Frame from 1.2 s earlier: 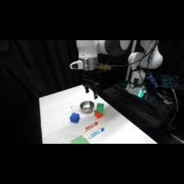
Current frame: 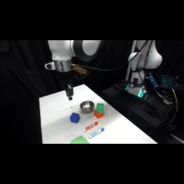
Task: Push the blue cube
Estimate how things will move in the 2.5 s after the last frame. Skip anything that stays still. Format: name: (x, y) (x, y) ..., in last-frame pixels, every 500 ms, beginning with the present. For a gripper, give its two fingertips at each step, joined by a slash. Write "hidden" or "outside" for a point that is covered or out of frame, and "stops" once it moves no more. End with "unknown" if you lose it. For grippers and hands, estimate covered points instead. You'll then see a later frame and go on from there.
black robot gripper: (70, 99)/(71, 100) (69, 101)/(70, 102) (72, 108)/(73, 109) (74, 113)/(75, 114) (73, 112)/(74, 113) (71, 110)/(72, 110)

